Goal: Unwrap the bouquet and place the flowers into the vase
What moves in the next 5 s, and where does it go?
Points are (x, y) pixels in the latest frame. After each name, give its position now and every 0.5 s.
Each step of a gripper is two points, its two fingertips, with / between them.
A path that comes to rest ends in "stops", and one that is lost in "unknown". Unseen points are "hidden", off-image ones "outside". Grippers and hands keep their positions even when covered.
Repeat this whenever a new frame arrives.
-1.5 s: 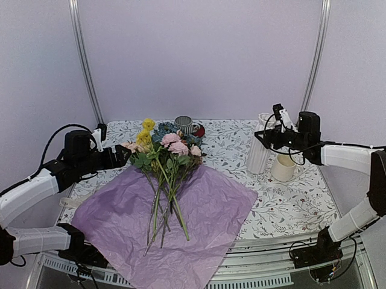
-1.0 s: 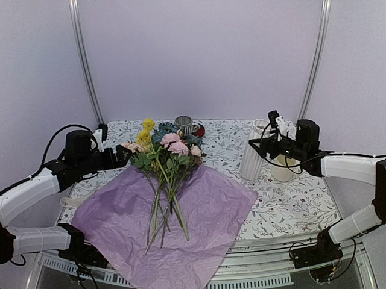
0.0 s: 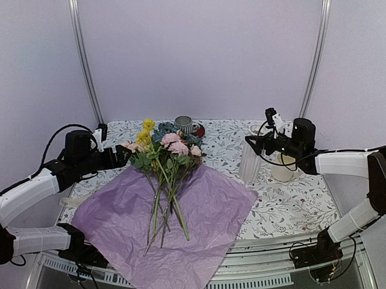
robot's left gripper: (113, 155)/(131, 152) (114, 156)/(132, 154) (135, 159)/(149, 159) (156, 173)/(164, 173) (162, 185)/(171, 185) (160, 185)/(167, 185) (161, 190)/(167, 191) (160, 193)/(167, 193) (163, 196)/(168, 197) (166, 200)/(171, 201) (167, 206)/(170, 206)
robot's right gripper: (246, 138)/(261, 129) (257, 123)/(273, 113) (247, 112)/(264, 104) (208, 153)/(224, 143) (206, 163)/(224, 154) (211, 172)/(228, 161) stops

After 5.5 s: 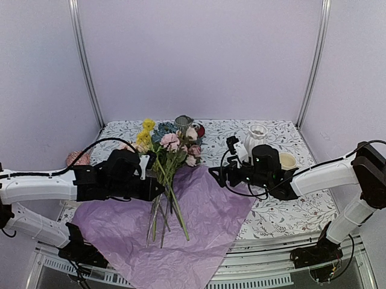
cream and mauve rose stem: (174, 169) (170, 130) (175, 116) (187, 109) (212, 92) (288, 37) (289, 44) (266, 84) (262, 93) (257, 102) (256, 105)
robot's left gripper: (163, 189)/(163, 189) (160, 172)/(160, 172) (166, 169)/(166, 169) (169, 173)/(170, 173) (162, 167)/(173, 178) (155, 167)/(169, 176) (156, 169)/(170, 177) (155, 175)/(170, 182) (153, 177)/(170, 183) (149, 179)/(163, 180) (160, 191)/(171, 192)
robot's right gripper: (210, 170)/(228, 160) (203, 160)/(214, 152) (168, 162)/(173, 155) (166, 156)/(167, 154) (198, 128)/(198, 128) (271, 58)/(271, 58) (279, 59)/(280, 59) (259, 103)/(261, 103) (258, 109)/(278, 110) (267, 101)/(278, 97) (224, 158)/(236, 148)

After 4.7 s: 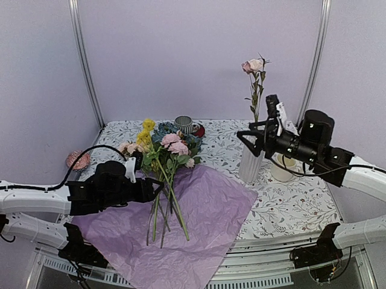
pink peony stem: (173, 171) (173, 171) (172, 171) (168, 156) (161, 134) (156, 126) (152, 118) (152, 118) (154, 118) (187, 100) (232, 76)
robot's left gripper: (152, 184)/(163, 184) (161, 195)/(173, 196) (163, 199)/(172, 200) (166, 201)/(167, 201) (154, 180)/(154, 180) (150, 174)/(151, 174) (155, 176)/(156, 177) (157, 179)/(157, 179) (160, 181)/(160, 182) (156, 175)/(160, 185) (151, 174)/(157, 184)
robot's right gripper: (238, 133)/(249, 125) (220, 172)/(232, 162) (215, 173)/(227, 163) (215, 171)/(227, 161) (214, 171)/(226, 160) (181, 166)/(190, 153) (162, 167)/(167, 159) (153, 165)/(156, 159) (151, 162)/(152, 161) (181, 157)/(182, 156) (224, 123)/(226, 123)

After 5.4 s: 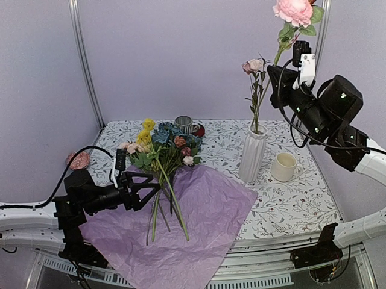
pink peony stem: (285, 41) (276, 63) (268, 85) (261, 104) stops
yellow poppy stem: (162, 170) (162, 170) (162, 170) (162, 170) (162, 170) (162, 170) (162, 170) (162, 170) (161, 169) (161, 167) (150, 147)
robot's left gripper: (152, 176)/(160, 186) (153, 177)/(161, 186) (152, 176)/(160, 185) (152, 177)/(160, 185) (146, 180)/(160, 180) (151, 192)/(162, 191) (159, 191)/(173, 188) (165, 188)/(174, 185) (168, 187)/(175, 185) (171, 187)/(173, 187) (158, 171)/(159, 171)
robot's right gripper: (269, 68)/(270, 67) (276, 62)/(278, 62) (260, 114)/(261, 114) (255, 121)/(273, 121) (251, 123)/(263, 117) (215, 159)/(225, 149) (214, 177)/(226, 167) (214, 172)/(226, 162) stops

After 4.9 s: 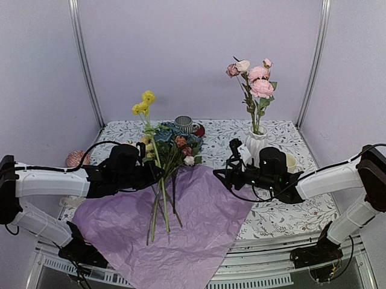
yellow poppy stem: (154, 150) (135, 137) (142, 128) (155, 123) (171, 121) (184, 119) (188, 119) (197, 109) (232, 81) (283, 46) (295, 35)
robot's left gripper: (163, 172)/(163, 172) (144, 170)/(145, 170) (144, 169)/(145, 169) (159, 176)/(159, 176) (170, 178)/(170, 178) (181, 182)/(181, 183) (185, 184)/(185, 184) (185, 182)/(187, 190) (177, 173)/(181, 186) (174, 171)/(179, 183) (173, 170)/(179, 182)
robot's right gripper: (214, 172)/(226, 162) (213, 173)/(226, 162) (212, 170)/(223, 160) (194, 160)/(201, 149) (192, 156)/(197, 147) (184, 151)/(187, 145) (183, 154)/(184, 150) (185, 151)/(185, 151) (215, 124)/(215, 124) (273, 65)/(274, 65) (285, 61)/(286, 61)

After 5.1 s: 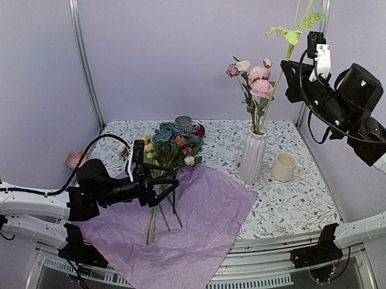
yellow poppy stem: (293, 36) (278, 67) (276, 88) (271, 94) (275, 94) stops
robot's left gripper: (172, 170)/(178, 182) (172, 170)/(178, 181) (169, 174)/(178, 183) (166, 175)/(178, 184) (161, 174)/(175, 181) (152, 173)/(167, 178) (136, 167)/(152, 171) (133, 167)/(150, 171) (137, 177)/(156, 180) (140, 189)/(157, 191) (143, 198)/(152, 198)
robot's right gripper: (282, 63)/(283, 63) (269, 88)/(270, 88) (259, 117)/(268, 118) (264, 108)/(286, 112) (261, 99)/(281, 98) (233, 92)/(242, 90) (256, 64)/(251, 75) (258, 67)/(252, 78) (232, 94)/(239, 100) (201, 151)/(214, 152) (194, 172)/(209, 165)

